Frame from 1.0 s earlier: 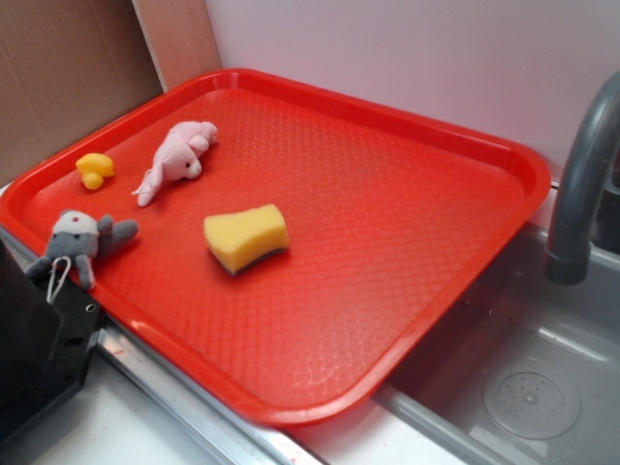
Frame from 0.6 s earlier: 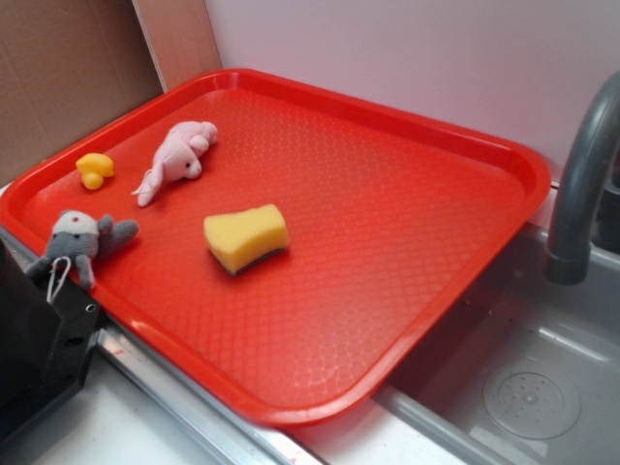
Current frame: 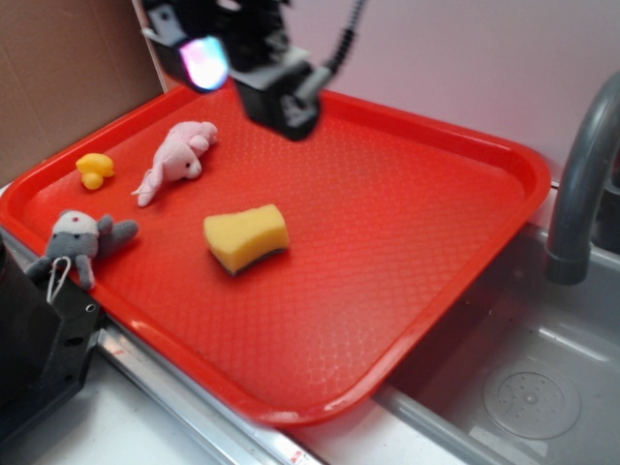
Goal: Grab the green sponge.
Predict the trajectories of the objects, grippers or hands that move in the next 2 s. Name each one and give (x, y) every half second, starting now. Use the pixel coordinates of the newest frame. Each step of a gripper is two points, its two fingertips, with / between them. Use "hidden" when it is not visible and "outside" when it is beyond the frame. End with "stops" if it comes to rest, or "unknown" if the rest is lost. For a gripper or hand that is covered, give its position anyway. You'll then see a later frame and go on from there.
yellow sponge with dark green pad: (246, 238) (246, 238) (246, 238) (244, 238) (244, 177)
robot's right gripper: (235, 97)/(305, 128) (280, 122)/(354, 157) (227, 206)/(266, 255) (291, 232)/(318, 279) (286, 161)/(306, 187)

